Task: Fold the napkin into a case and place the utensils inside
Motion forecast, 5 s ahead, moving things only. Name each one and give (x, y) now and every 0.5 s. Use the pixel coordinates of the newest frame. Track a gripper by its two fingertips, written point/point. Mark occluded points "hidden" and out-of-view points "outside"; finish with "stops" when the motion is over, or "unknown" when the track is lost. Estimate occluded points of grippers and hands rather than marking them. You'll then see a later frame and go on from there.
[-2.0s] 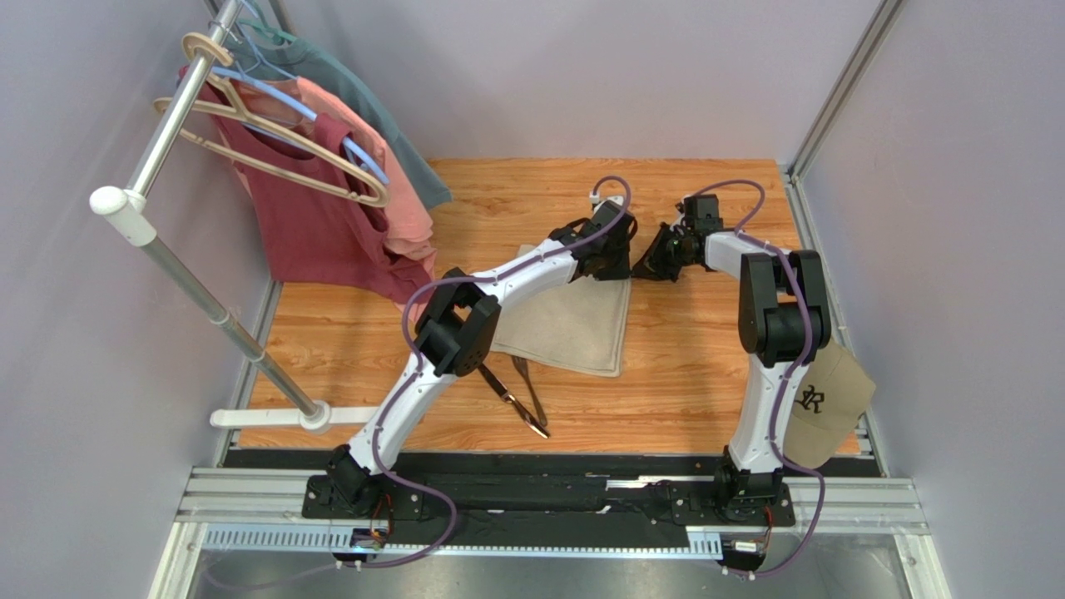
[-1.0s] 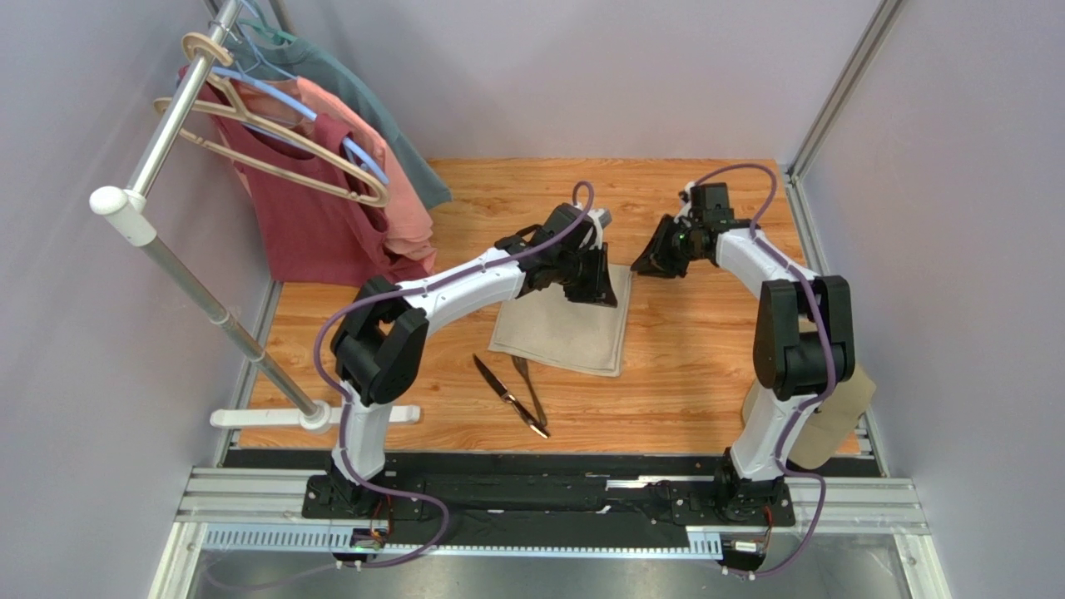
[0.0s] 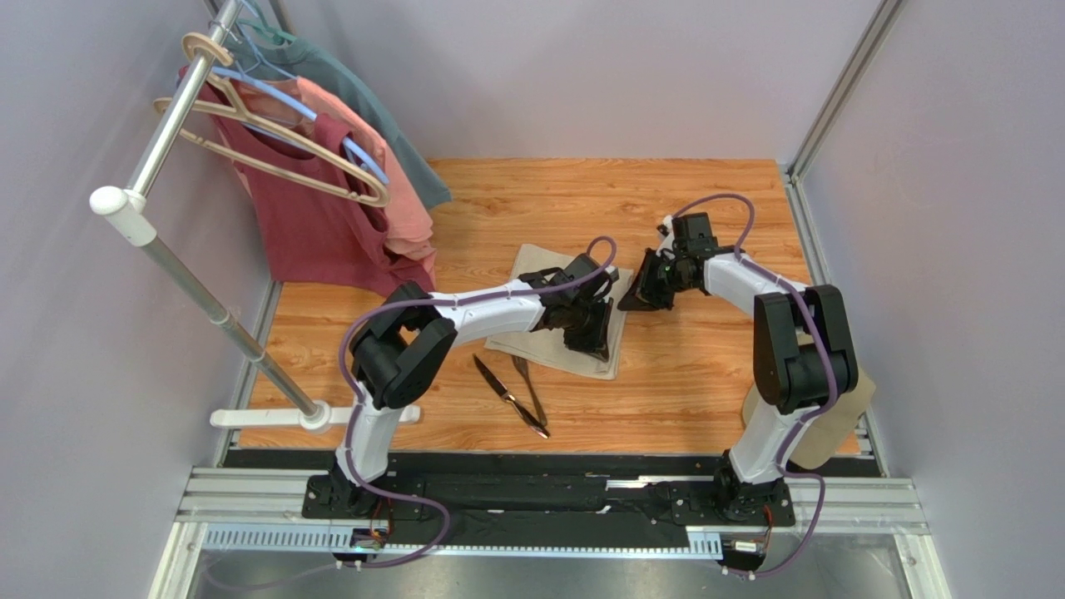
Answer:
beige cloth napkin: (564, 311) (564, 311) (569, 314) (587, 309) (604, 291) (597, 290) (592, 270) (590, 262) (592, 276) (594, 285) (594, 285)
dark metal fork: (529, 388) (529, 388) (534, 392) (552, 396) (571, 389) stops
robot's left gripper: (608, 359)/(608, 359) (601, 358)/(601, 358) (611, 369)/(611, 369) (635, 358)/(636, 358) (586, 335)/(586, 335) (576, 273)/(576, 273) (564, 266)/(564, 266) (547, 261)/(547, 261) (531, 280)/(531, 280) (515, 248)/(523, 246) (526, 316)/(526, 315)
robot's right gripper: (620, 306)/(620, 306) (625, 319)/(625, 319) (614, 319)/(614, 319) (639, 307)/(639, 307) (635, 261)/(635, 261) (613, 297)/(613, 297) (616, 258)/(616, 258) (600, 269)/(600, 269) (603, 303)/(604, 303) (564, 277)/(586, 273) (600, 335)/(600, 335)

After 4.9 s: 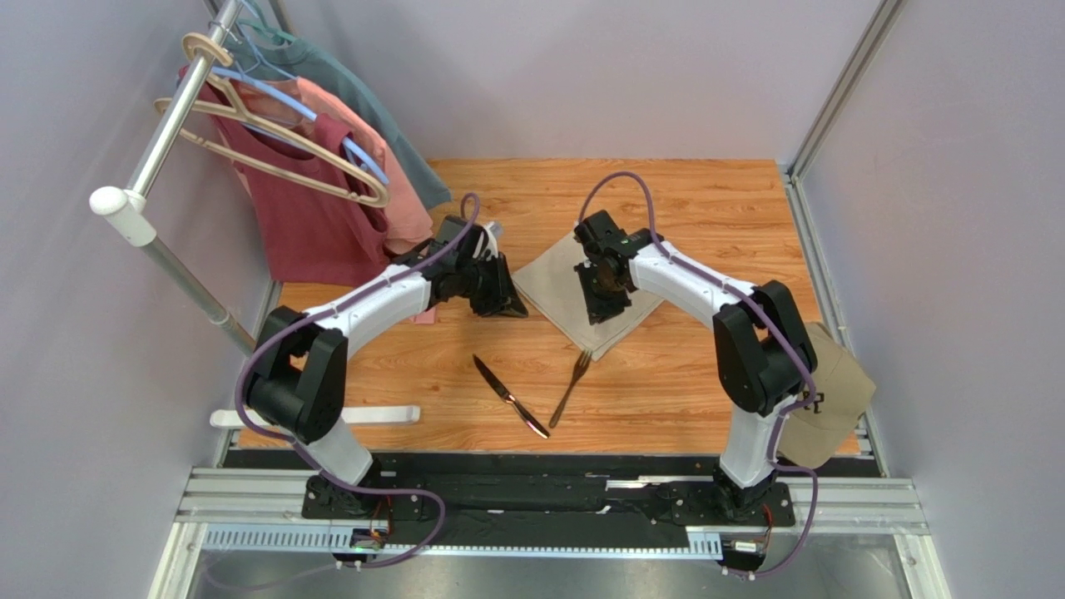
beige cloth napkin: (594, 285) (594, 285) (594, 285) (594, 285) (594, 285) (594, 285) (594, 287) (595, 302) (595, 319) stops
dark metal fork: (571, 389) (569, 389) (545, 379) (544, 379) (538, 380) (526, 383) stops
robot's left gripper: (524, 312)/(525, 312) (524, 305)/(527, 304) (506, 288)/(510, 287) (514, 284)/(522, 281) (508, 278)/(516, 275) (498, 277)/(511, 271) (509, 278)/(523, 271) (504, 281)/(519, 274) (489, 278)/(503, 270) stops
robot's right gripper: (591, 322)/(597, 321) (594, 384)/(594, 384) (545, 354)/(545, 354) (567, 310)/(567, 310) (545, 372)/(545, 372) (536, 343)/(539, 342) (594, 298)/(603, 297) (587, 337)/(596, 337) (536, 332)/(559, 321) (542, 345)/(557, 335) (544, 350)/(554, 344)

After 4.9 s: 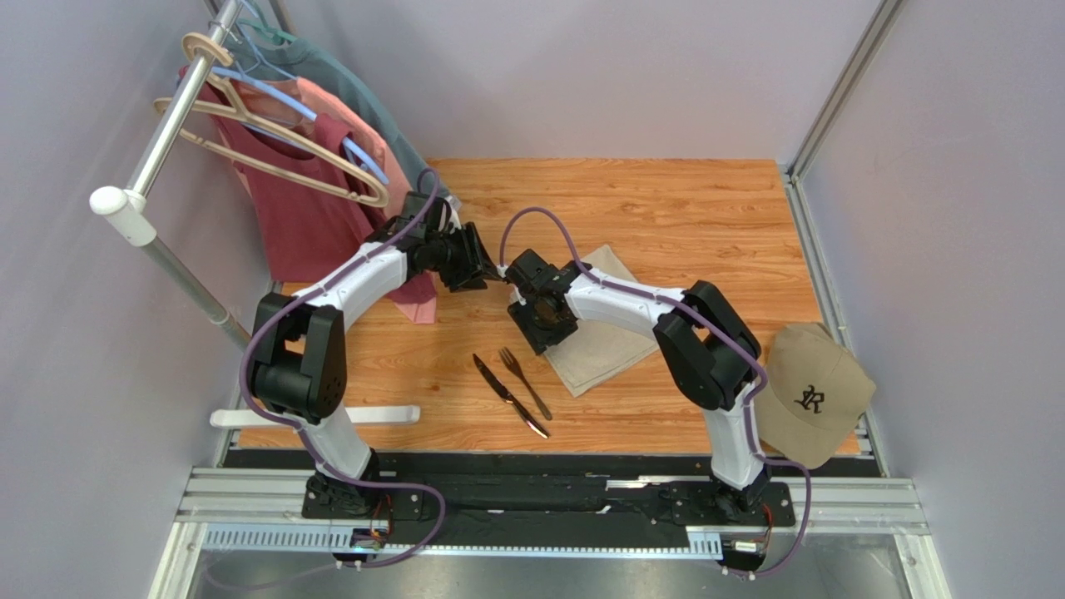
robot's left gripper: (486, 285)/(500, 277) (481, 286)/(497, 277) (508, 307)/(527, 295) (513, 330)/(534, 313) (521, 327)/(539, 313) (528, 322)/(528, 322) (530, 314)/(530, 314) (555, 302)/(555, 302) (565, 307)/(565, 307) (575, 305)/(575, 305) (582, 309)/(582, 309)
robot's right gripper: (540, 353)/(555, 343) (536, 345)/(536, 345) (540, 348)/(540, 348) (532, 332)/(532, 332) (530, 334)/(530, 334) (544, 327)/(558, 330) (562, 312)/(562, 312) (561, 316)/(561, 316) (576, 315)/(576, 315) (589, 322)/(589, 322) (589, 322)/(589, 322)

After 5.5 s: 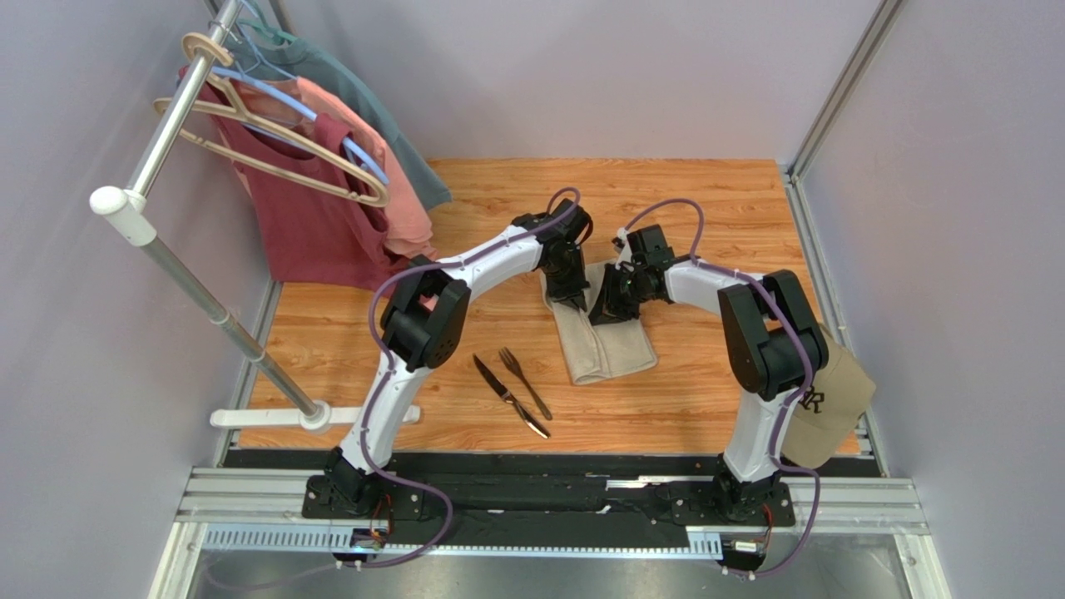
robot's left gripper: (586, 310)/(586, 310) (588, 310)/(588, 310) (590, 310)/(590, 310) (591, 310)/(591, 310) (595, 304)/(595, 304) (594, 307)/(594, 307) (595, 307)/(595, 307) (573, 269)/(580, 269) (544, 269)/(560, 272) (557, 266)/(567, 269) (572, 264)/(572, 264)
robot's right gripper: (589, 321)/(589, 321) (598, 315)/(598, 315) (602, 318)/(602, 318) (602, 318)/(602, 318) (602, 318)/(602, 318) (607, 313)/(609, 314) (598, 352)/(598, 352) (595, 347)/(595, 347) stops

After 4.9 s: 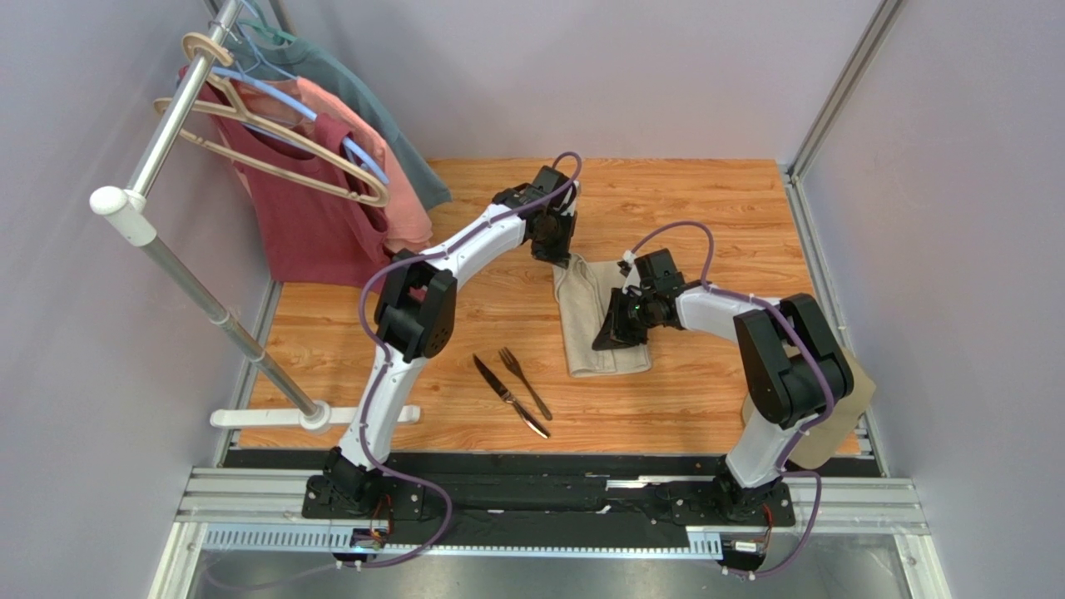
robot's left gripper: (568, 266)/(568, 266) (574, 264)/(574, 264) (578, 271)/(578, 271) (590, 269)/(593, 269) (588, 274)/(600, 272) (588, 265)/(590, 264) (590, 259)/(592, 259) (586, 264)/(588, 263) (585, 267)/(588, 266) (577, 267)/(581, 267) (575, 263)/(579, 262)
robot's right gripper: (595, 345)/(595, 345) (606, 279)/(611, 281) (603, 278)/(603, 278) (602, 276)/(602, 276) (619, 268)/(619, 268) (619, 270)/(619, 270) (611, 276)/(611, 276) (597, 274)/(597, 274) (585, 269)/(585, 269) (576, 268)/(576, 268) (573, 272)/(573, 272)

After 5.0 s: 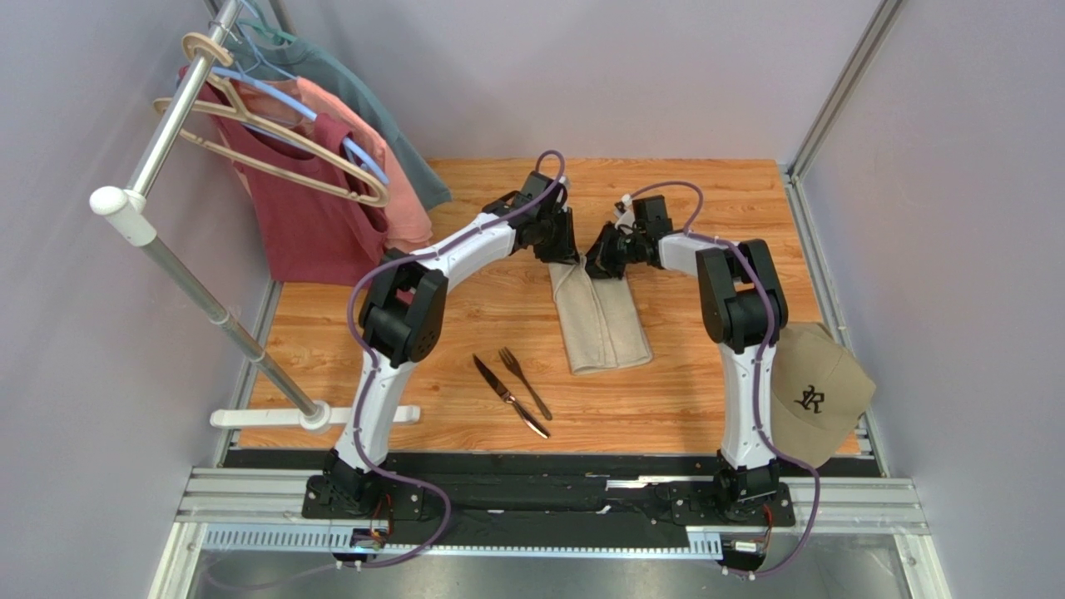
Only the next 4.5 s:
robot's left gripper: (575, 262)/(580, 262) (577, 264)/(585, 263) (592, 267)/(593, 267) (593, 275)/(593, 275) (587, 275)/(595, 274) (581, 307)/(581, 307) (581, 345)/(581, 345) (582, 342)/(582, 342) (588, 364)/(588, 364) (575, 353)/(593, 356)
robot's right gripper: (573, 272)/(573, 272) (599, 250)/(600, 250) (609, 307)/(612, 308) (590, 344)/(590, 344) (600, 341)/(600, 341) (600, 320)/(603, 320) (590, 302)/(593, 303) (580, 272)/(583, 273) (583, 265)/(585, 265) (602, 256)/(626, 264)

